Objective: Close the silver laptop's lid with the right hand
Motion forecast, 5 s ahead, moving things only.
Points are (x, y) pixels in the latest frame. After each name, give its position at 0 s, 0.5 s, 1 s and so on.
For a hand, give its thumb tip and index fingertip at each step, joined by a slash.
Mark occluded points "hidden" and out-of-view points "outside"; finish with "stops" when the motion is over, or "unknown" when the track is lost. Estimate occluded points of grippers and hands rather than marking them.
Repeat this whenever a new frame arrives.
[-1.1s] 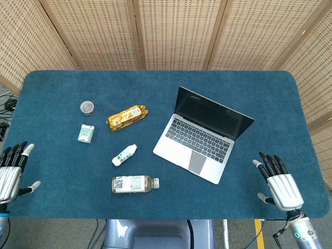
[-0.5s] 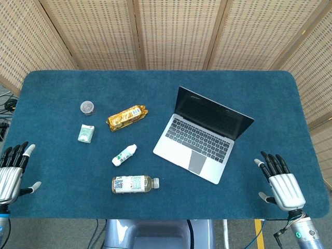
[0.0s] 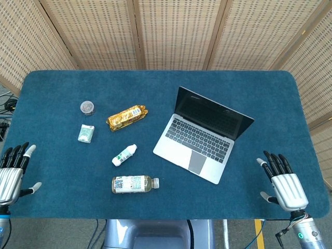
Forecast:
left robot hand: (41, 183)/(35, 146) (41, 183)/(34, 145) (41, 183)/(35, 146) (41, 183)/(34, 145) (40, 183)/(34, 145) (41, 183)/(35, 145) (42, 183)/(36, 146) (43, 184)/(37, 146) (43, 184)/(39, 147) (44, 185)/(40, 148) (45, 185)/(41, 148)
right robot hand: (261, 192)/(258, 159) (268, 177)/(261, 154) (270, 159)/(259, 135) (259, 143)/(248, 118) (242, 134)/(232, 112) (234, 128)/(224, 108) (230, 119)/(220, 100) (229, 114)/(220, 93) (227, 113)/(220, 93) (227, 114)/(220, 96) (227, 115)/(220, 100)

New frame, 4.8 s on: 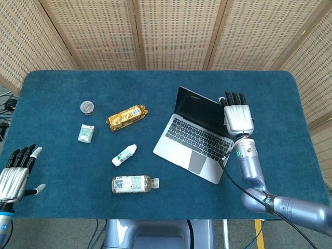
silver laptop: (201, 135) (201, 135) (200, 137) (199, 140) (197, 143) (195, 147) stops
right robot hand: (227, 115)/(220, 99) (227, 115)/(220, 101) (224, 116)/(218, 104) (222, 119)/(216, 108) (220, 123)/(214, 113) (216, 130)/(210, 122) (205, 143)/(200, 136) (202, 153)/(198, 146) (203, 159)/(199, 154) (202, 165)/(199, 160) (202, 166)/(199, 161)

